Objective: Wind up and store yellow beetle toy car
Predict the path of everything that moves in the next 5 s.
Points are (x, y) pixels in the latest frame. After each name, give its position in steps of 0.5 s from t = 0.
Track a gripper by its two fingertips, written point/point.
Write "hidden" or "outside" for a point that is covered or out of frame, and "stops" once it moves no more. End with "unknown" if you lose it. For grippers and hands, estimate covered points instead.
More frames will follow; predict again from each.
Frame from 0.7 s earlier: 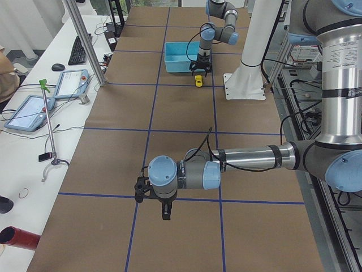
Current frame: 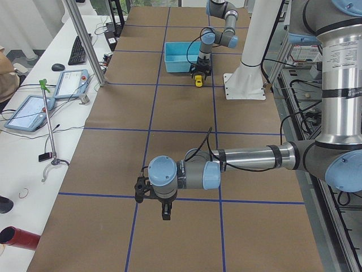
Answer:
yellow beetle toy car: (199, 81) (200, 81) (199, 76) (194, 63) (190, 50) (187, 50) (187, 58) (188, 59) stops
robot's right gripper: (204, 80)/(192, 79) (204, 82)/(195, 81) (203, 80)/(197, 79) (195, 60)/(189, 59) (191, 44)/(185, 43) (190, 53)/(184, 52) (190, 60)/(185, 60) (193, 61)/(186, 60) (190, 51)/(179, 49) (174, 24)/(166, 20) (170, 12)/(168, 6)

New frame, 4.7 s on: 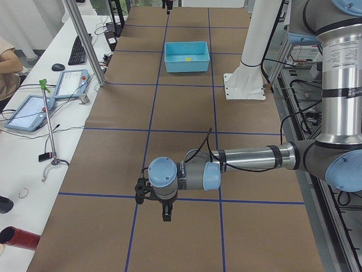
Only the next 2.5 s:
robot's right gripper: (169, 17)/(164, 11) (173, 11)/(172, 5) (179, 14)/(178, 10) (179, 8)/(180, 4) stops

